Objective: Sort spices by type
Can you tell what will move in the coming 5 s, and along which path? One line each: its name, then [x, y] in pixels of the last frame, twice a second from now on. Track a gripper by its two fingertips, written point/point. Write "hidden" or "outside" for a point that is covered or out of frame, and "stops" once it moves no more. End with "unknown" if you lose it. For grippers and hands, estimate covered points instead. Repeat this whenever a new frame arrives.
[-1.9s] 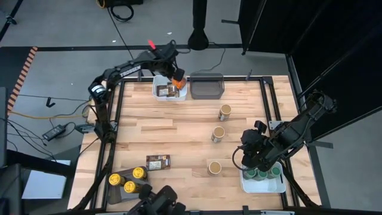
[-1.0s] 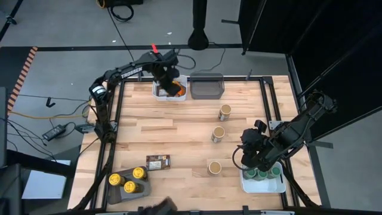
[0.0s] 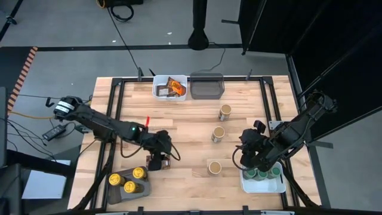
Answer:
brown spice packet with white label: [158, 162] [158, 162] [158, 162] [158, 162] [158, 162] [158, 162] [165, 158] [180, 134] [178, 90] [168, 82] [164, 92]
robot's left gripper: [171, 154]/[170, 159] [170, 161]/[168, 166] [171, 153]/[168, 160] [177, 153]/[170, 160] [173, 155]/[164, 160] [167, 158]/[163, 160] [168, 155]/[168, 155] [185, 129]/[185, 129] [178, 80]/[178, 80] [165, 74]/[165, 74] [162, 78]/[162, 80]

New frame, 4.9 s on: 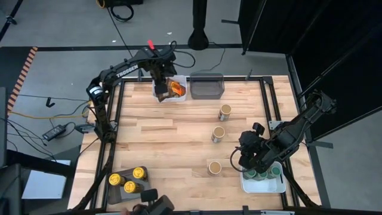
spice jar with tan lid: [224, 113] [224, 113] [224, 113] [224, 113] [224, 113] [224, 113] [222, 111] [213, 95] [217, 80] [217, 87] [217, 87]
robot's left gripper: [162, 82]/[163, 84] [163, 74]/[163, 77] [169, 65]/[170, 71] [150, 75]/[151, 81] [152, 83]/[151, 90] [152, 82]/[152, 88] [149, 76]/[151, 83] [148, 74]/[150, 81] stops
robot's right gripper: [236, 148]/[239, 140] [235, 146]/[238, 138] [223, 128]/[228, 119] [224, 115]/[232, 101] [223, 117]/[229, 104] [223, 117]/[227, 107] [220, 117]/[224, 107] [211, 90]/[217, 81] [216, 86]/[221, 77] [216, 92]/[219, 82] [209, 87]/[212, 77]

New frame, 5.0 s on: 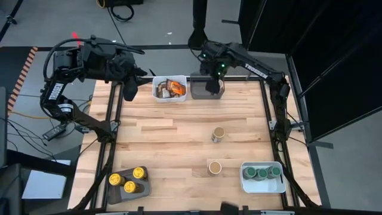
spice jar with tan lid: [218, 134] [218, 134] [218, 134] [218, 134] [218, 134] [217, 133] [209, 100] [208, 73] [205, 76] [205, 78] [206, 81]
robot's left gripper: [147, 74]/[150, 80] [142, 80]/[144, 87] [142, 80]/[144, 86] [142, 80]/[145, 86] [142, 80]/[145, 86] [142, 80]/[145, 86] [142, 80]/[145, 86] [141, 77]/[144, 83] stops
robot's right gripper: [209, 87]/[212, 77] [213, 126]/[211, 112] [219, 135]/[219, 121] [217, 138]/[216, 124] [218, 139]/[218, 126] [218, 137]/[218, 126] [209, 105]/[211, 95] [207, 78]/[212, 69] [202, 79]/[207, 71] [204, 82]/[209, 74] [204, 84]/[209, 73]

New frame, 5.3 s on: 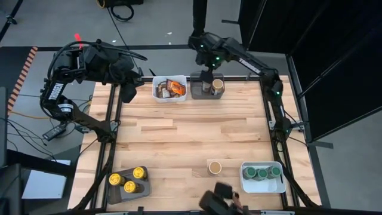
spice jar with tan lid: [214, 168] [214, 168] [214, 168] [214, 168] [214, 168] [213, 166] [202, 130] [196, 88] [197, 79] [198, 83] [198, 84]
robot's right gripper: [202, 77]/[207, 66] [208, 125]/[206, 111] [217, 160]/[216, 145] [213, 173]/[213, 157] [214, 175]/[214, 159] [214, 170]/[214, 158] [201, 144]/[202, 132] [197, 85]/[202, 75] [197, 79]/[202, 71] [198, 87]/[203, 79] [198, 90]/[203, 82]

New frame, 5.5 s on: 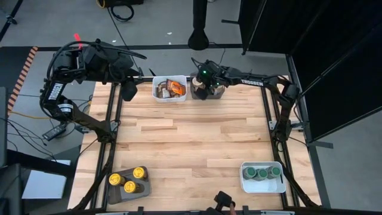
robot's left gripper: [140, 74]/[143, 81] [145, 69]/[148, 76] [146, 81]/[148, 88] [142, 100]/[140, 107] [150, 108]/[149, 113] [151, 115]/[151, 121] [152, 121]/[151, 127] stops
robot's right gripper: [197, 91]/[204, 80] [193, 78]/[197, 65] [254, 101]/[250, 83] [267, 123]/[258, 108] [256, 133]/[247, 120] [254, 137]/[244, 123] stops

